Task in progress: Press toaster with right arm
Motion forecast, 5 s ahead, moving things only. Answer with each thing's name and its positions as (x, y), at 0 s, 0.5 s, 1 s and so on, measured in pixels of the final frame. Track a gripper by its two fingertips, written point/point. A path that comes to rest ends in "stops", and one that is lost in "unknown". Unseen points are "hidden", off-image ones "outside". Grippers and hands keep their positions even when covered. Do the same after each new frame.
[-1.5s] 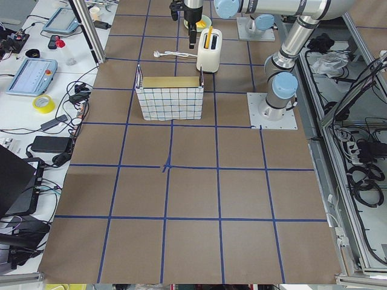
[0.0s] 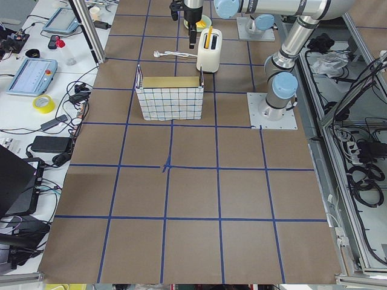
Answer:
right gripper: outside outside outside outside (205, 12)/(205, 11) (208, 18)/(209, 17) (210, 22)/(210, 21) (210, 25)/(210, 24) (211, 26)/(211, 25) (211, 28)/(212, 27) (212, 30)/(212, 28)

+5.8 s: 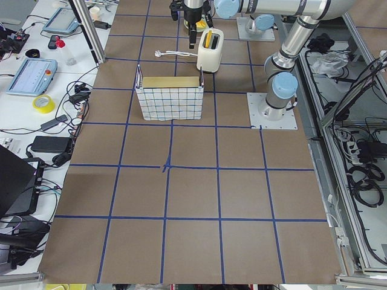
right gripper: (212, 33)/(213, 31) (212, 34)/(213, 33) (212, 34)/(212, 33) (209, 32)/(210, 31) (201, 20)/(201, 19) outside outside outside outside outside outside

